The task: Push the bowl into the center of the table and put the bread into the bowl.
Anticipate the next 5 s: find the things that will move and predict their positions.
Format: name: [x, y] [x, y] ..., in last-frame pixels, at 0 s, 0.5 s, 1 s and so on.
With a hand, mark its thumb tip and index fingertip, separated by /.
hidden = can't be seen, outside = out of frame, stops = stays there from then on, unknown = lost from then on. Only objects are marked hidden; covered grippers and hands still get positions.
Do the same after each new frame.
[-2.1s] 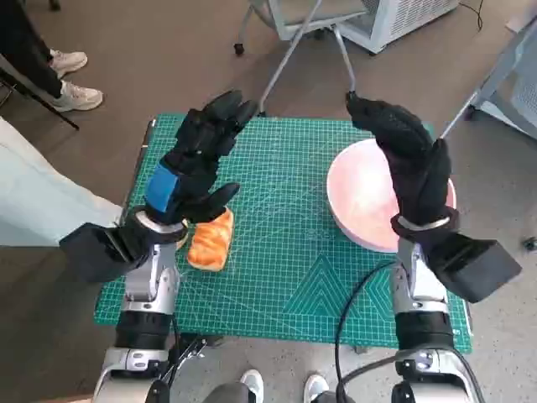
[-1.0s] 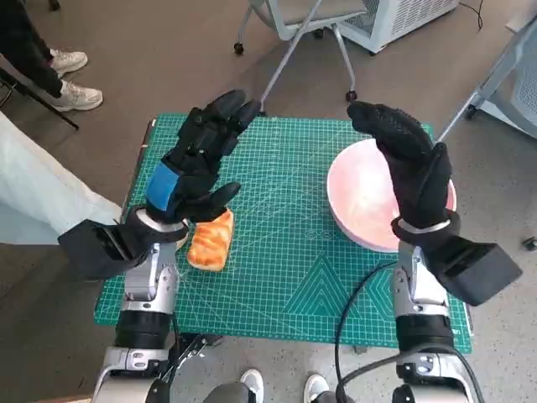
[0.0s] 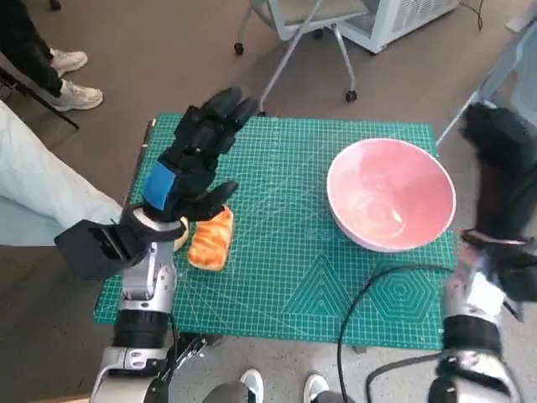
pink bowl: [390, 196] [390, 196] [390, 196] [390, 196] [375, 197] [356, 198] [338, 200] [310, 201] [302, 200] stops
left robot hand: [236, 184]/[255, 102] [232, 183]/[250, 100] [228, 181]/[244, 99] [224, 181]/[239, 98] [218, 184]/[232, 100] [211, 186]/[225, 103] [204, 189]/[217, 106] [200, 190]/[211, 107] [199, 194]/[210, 112] [200, 196]/[209, 114] [210, 187]/[222, 105]
right robot hand: [535, 148]/[468, 109] [535, 153]/[522, 126] [532, 158]/[513, 142] [523, 168]/[484, 155] [500, 162]/[458, 152] [475, 152]/[433, 144] [449, 143]/[409, 137] [424, 139]/[383, 132] [415, 129]/[373, 123] [429, 113]/[386, 107] [436, 107]/[387, 88]

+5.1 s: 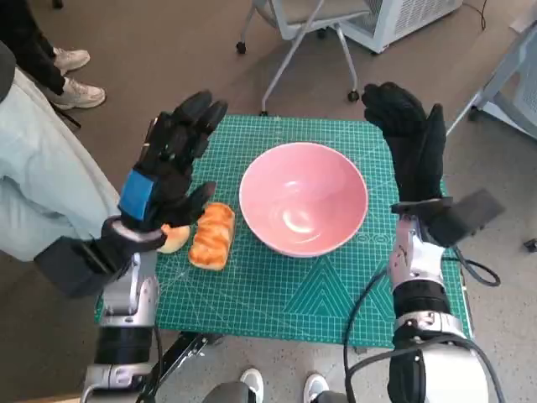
left robot hand: [212, 185]/[224, 103] [224, 178]/[240, 90] [234, 174]/[253, 77] [234, 172]/[253, 77] [226, 194]/[243, 104] [217, 221]/[230, 138] [207, 249]/[218, 171] [219, 242]/[214, 172] [226, 240]/[218, 179] [232, 242]/[226, 188] [234, 243]/[229, 193]
right robot hand: [438, 106]/[387, 84] [429, 128]/[363, 99] [419, 141]/[341, 110] [417, 143]/[339, 111] [420, 142]/[342, 112] [425, 142]/[347, 112] [429, 141]/[351, 112] [434, 140]/[355, 110] [436, 140]/[357, 111] stops

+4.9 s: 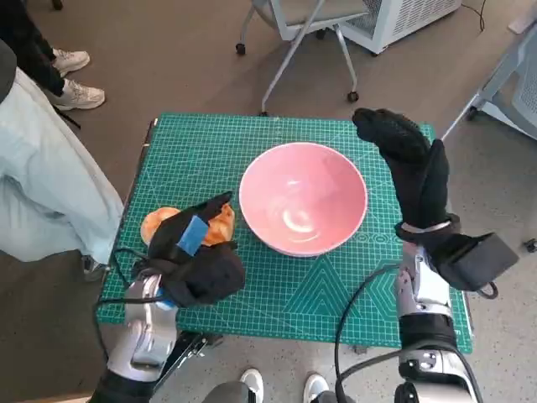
long ridged bread: [211, 235] [206, 233] [204, 235] [201, 237] [197, 233] [195, 218] [199, 196] [241, 155] [300, 149] [303, 162] [297, 177]
left robot hand: [235, 244]/[231, 194] [232, 240]/[224, 191] [228, 241]/[229, 200] [223, 243]/[233, 209] [225, 236]/[230, 206] [226, 222]/[232, 190] [233, 202]/[241, 169] [275, 163]/[289, 128] [325, 161]/[345, 129] [329, 173]/[348, 143] [323, 186]/[350, 146]
right robot hand: [438, 141]/[357, 113] [441, 143]/[359, 113] [441, 143]/[358, 114] [440, 143]/[357, 114] [437, 143]/[355, 116] [436, 144]/[356, 116] [441, 144]/[358, 116] [442, 144]/[359, 115] [450, 147]/[368, 116] [456, 149]/[374, 116] [458, 151]/[376, 117]

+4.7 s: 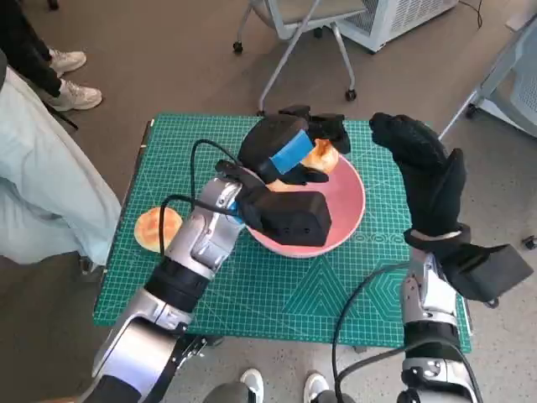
long ridged bread: [302, 166] [293, 185] [298, 222] [298, 202] stops
round bread bun: [159, 229] [159, 229] [159, 229] [159, 229] [159, 229] [159, 229] [159, 229] [159, 229] [159, 229] [159, 226] [161, 210]
left robot hand: [327, 178]/[346, 149] [321, 191]/[352, 144] [300, 198]/[335, 131] [243, 187]/[272, 110] [190, 216]/[227, 138] [148, 240]/[191, 163] [152, 246]/[193, 175] [154, 248]/[194, 191] [158, 249]/[192, 207] [162, 242]/[186, 211] [159, 228]/[188, 196]
right robot hand: [458, 150]/[376, 117] [458, 151]/[377, 118] [459, 152]/[377, 118] [461, 154]/[377, 118] [463, 156]/[380, 122] [467, 159]/[382, 124] [471, 158]/[384, 124] [473, 158]/[387, 124] stops

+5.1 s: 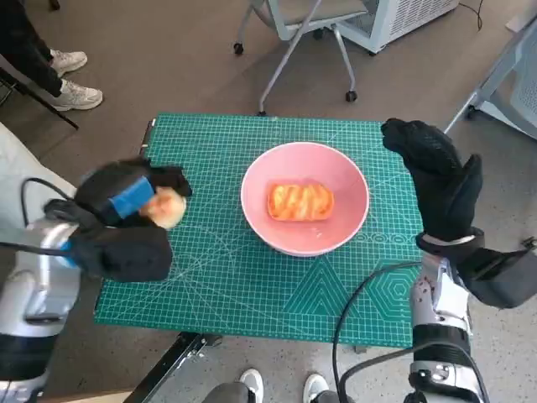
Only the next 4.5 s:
round bread bun: [161, 206] [177, 186] [248, 163] [301, 165] [303, 178] [305, 191] [299, 175] stops
left robot hand: [158, 225]/[189, 192] [169, 206]/[206, 171] [235, 178]/[279, 153] [286, 181]/[331, 157] [292, 194]/[337, 163] [297, 207]/[344, 169] [296, 208]/[338, 140] [279, 194]/[310, 110] [259, 175]/[277, 79] [243, 160]/[251, 54]
right robot hand: [476, 155]/[388, 122] [473, 155]/[387, 122] [469, 155]/[383, 123] [473, 155]/[385, 123] [477, 154]/[389, 121] [480, 153]/[393, 118] [481, 150]/[393, 113] [481, 137]/[389, 100] [479, 122]/[383, 84] [478, 109]/[378, 71]

